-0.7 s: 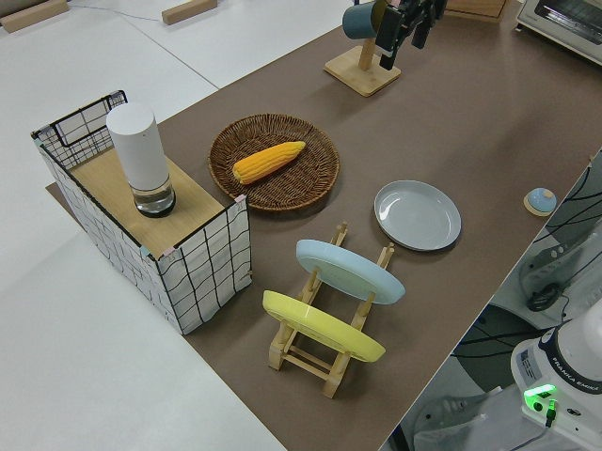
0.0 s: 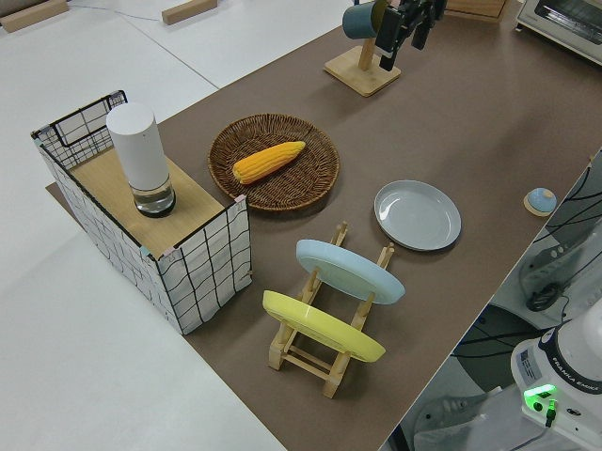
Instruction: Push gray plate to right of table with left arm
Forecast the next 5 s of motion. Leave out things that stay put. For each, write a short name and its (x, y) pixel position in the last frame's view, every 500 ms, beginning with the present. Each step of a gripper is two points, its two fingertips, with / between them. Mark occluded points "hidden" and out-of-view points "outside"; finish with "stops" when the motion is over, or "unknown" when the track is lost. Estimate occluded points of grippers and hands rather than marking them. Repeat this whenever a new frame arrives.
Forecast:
black robot gripper: (386, 69)/(418, 48) (384, 120)/(414, 97) (383, 171)/(411, 146) (383, 204)/(411, 178) (383, 225)/(412, 200) (383, 246)/(413, 222) (386, 243)/(414, 218) (389, 234)/(415, 207) (393, 225)/(417, 196) (389, 229)/(415, 204) (384, 236)/(413, 215)

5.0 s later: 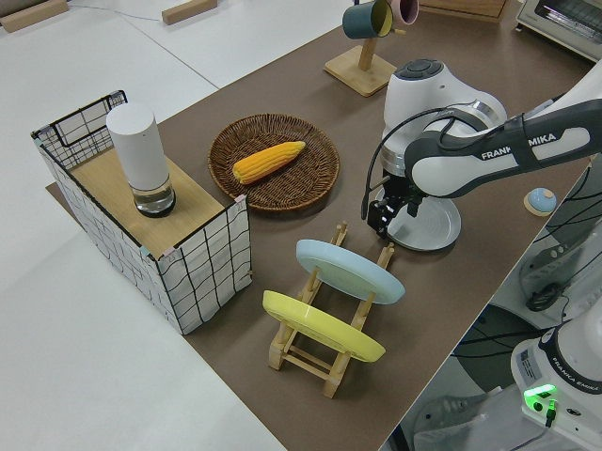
gray plate: (418, 215) (422, 205) (427, 195) (443, 178) (467, 156) (491, 134) (501, 118) (503, 106) stops
black robot gripper: (384, 236)/(413, 215) (395, 228)/(417, 207) (406, 221)/(422, 198) (427, 205)/(440, 182) (456, 182)/(467, 161) (485, 160)/(495, 140) (496, 144)/(506, 126) (499, 131)/(509, 114) (499, 128)/(509, 109) (483, 123)/(495, 102) (434, 106)/(452, 81)

